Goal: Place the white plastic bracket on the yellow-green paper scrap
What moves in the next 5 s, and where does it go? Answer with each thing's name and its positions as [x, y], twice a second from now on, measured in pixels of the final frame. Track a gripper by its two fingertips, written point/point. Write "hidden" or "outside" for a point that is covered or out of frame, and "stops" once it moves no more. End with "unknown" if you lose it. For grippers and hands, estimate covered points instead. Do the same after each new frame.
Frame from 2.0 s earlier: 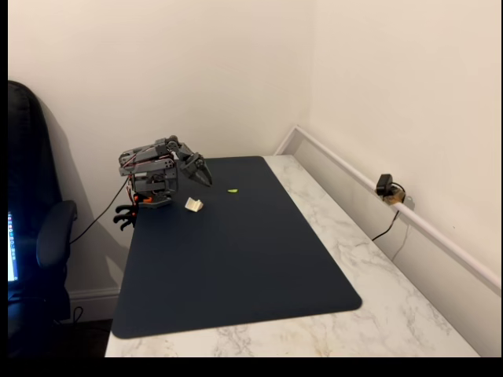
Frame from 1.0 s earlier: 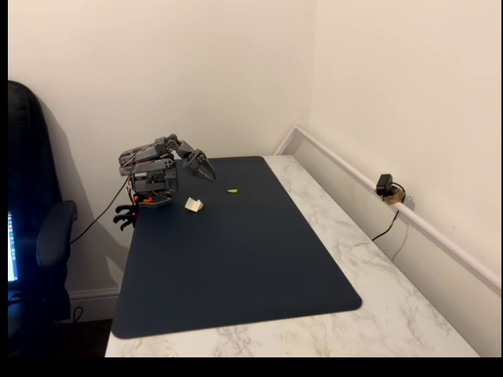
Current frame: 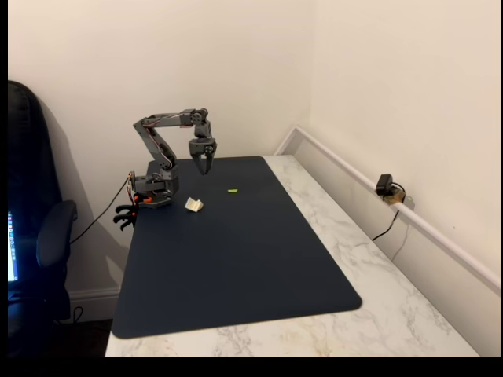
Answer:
white plastic bracket: [194, 205] [194, 205] [194, 205] [194, 205] [194, 205] [195, 205] [194, 204] [187, 202] stops
grey robot gripper: [204, 175]/[207, 174] [204, 184]/[207, 183] [198, 188]/[205, 185] [188, 188]/[203, 184] [185, 197]/[203, 190] [185, 206]/[205, 197] [187, 210]/[205, 201] [186, 209]/[199, 205] [184, 205]/[195, 200] [181, 203]/[192, 199] [178, 202]/[188, 197]

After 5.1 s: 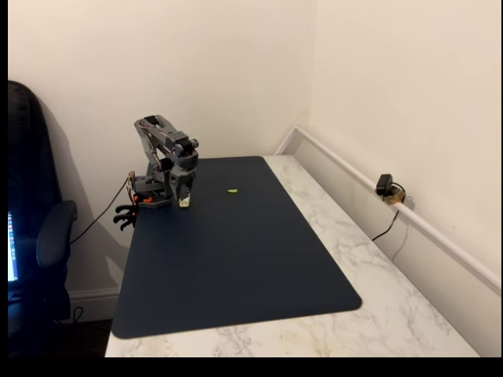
white plastic bracket: [185, 200] [190, 202] [196, 205] [204, 203] [215, 192] [233, 175] [235, 176] [232, 184] [231, 186] stops
grey robot gripper: [178, 202]/[188, 197] [183, 207]/[192, 199] [193, 209]/[198, 203] [199, 206]/[206, 201] [209, 195]/[218, 190] [229, 177]/[235, 173] [232, 178]/[237, 175] [230, 185]/[234, 182] [230, 184]/[233, 180] [230, 178]/[233, 175] [226, 176]/[229, 174]

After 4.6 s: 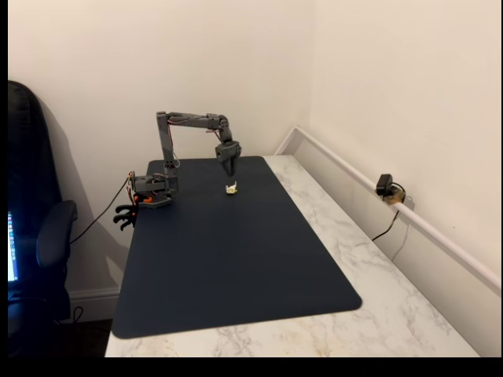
grey robot gripper: [230, 177]/[233, 174] [225, 176]/[227, 173] [217, 178]/[218, 175] [207, 185]/[209, 183] stops

